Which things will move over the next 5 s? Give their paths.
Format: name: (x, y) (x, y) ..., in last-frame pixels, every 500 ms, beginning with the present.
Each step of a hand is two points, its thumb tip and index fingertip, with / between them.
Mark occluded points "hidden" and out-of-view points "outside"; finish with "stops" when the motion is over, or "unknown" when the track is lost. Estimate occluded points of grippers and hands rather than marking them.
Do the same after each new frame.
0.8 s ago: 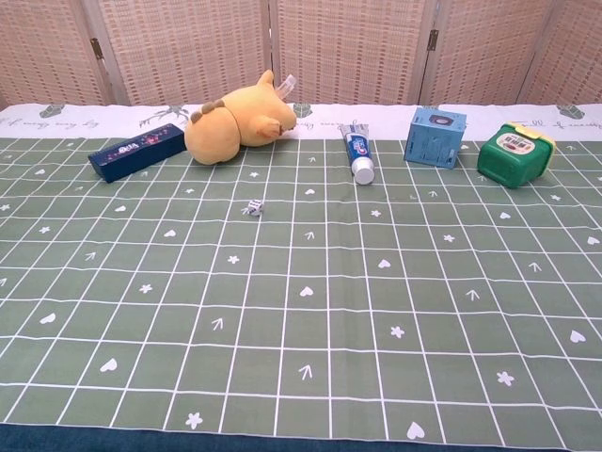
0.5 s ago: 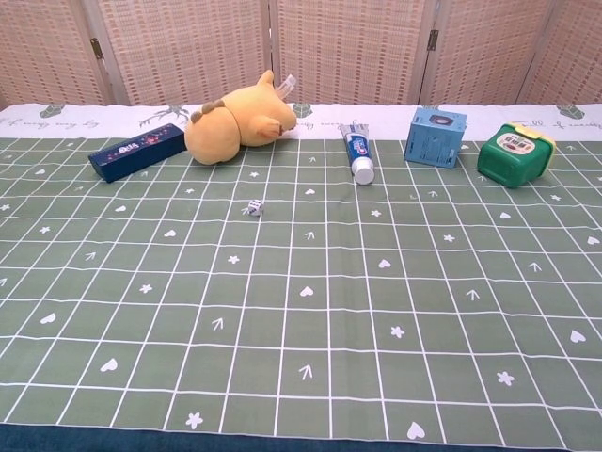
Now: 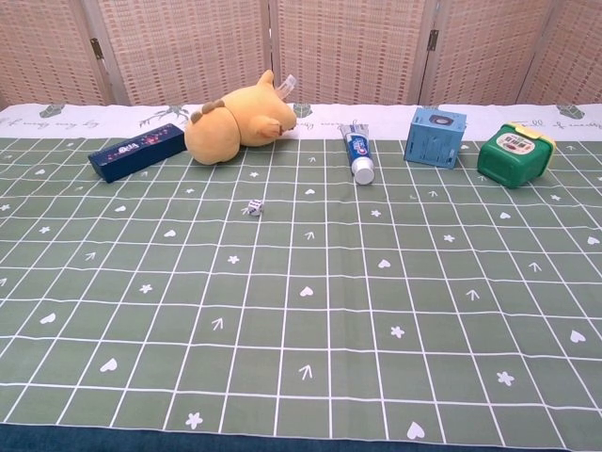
small white die: (255, 207) (255, 207) (255, 207) (255, 207) (255, 207) (255, 207) (255, 207) (255, 207) (255, 207) (255, 197) (302, 181)
right robot hand: outside (596, 138)/(577, 83) (436, 153)/(407, 117) (323, 171)/(306, 145) (266, 193)/(254, 173) (259, 205)/(248, 187) (260, 213)/(250, 196) (258, 215)/(249, 198) (257, 216)/(250, 201) (255, 207)/(250, 193) (302, 190)/(296, 176)

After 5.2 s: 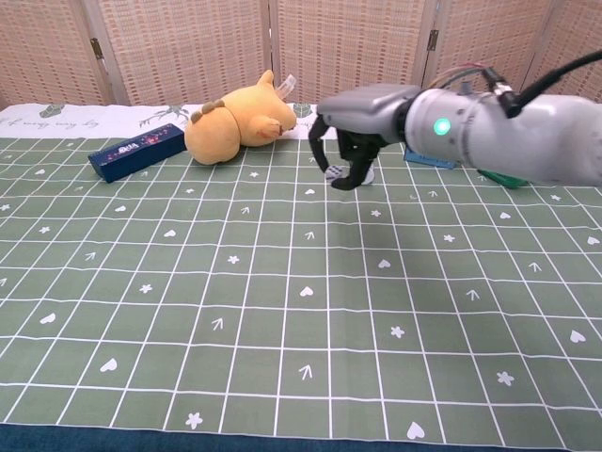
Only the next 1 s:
small white die: (334, 174) (340, 149) (275, 164)
right robot hand: (334, 184)/(326, 169) (355, 128)/(328, 73) (391, 112)/(352, 34)

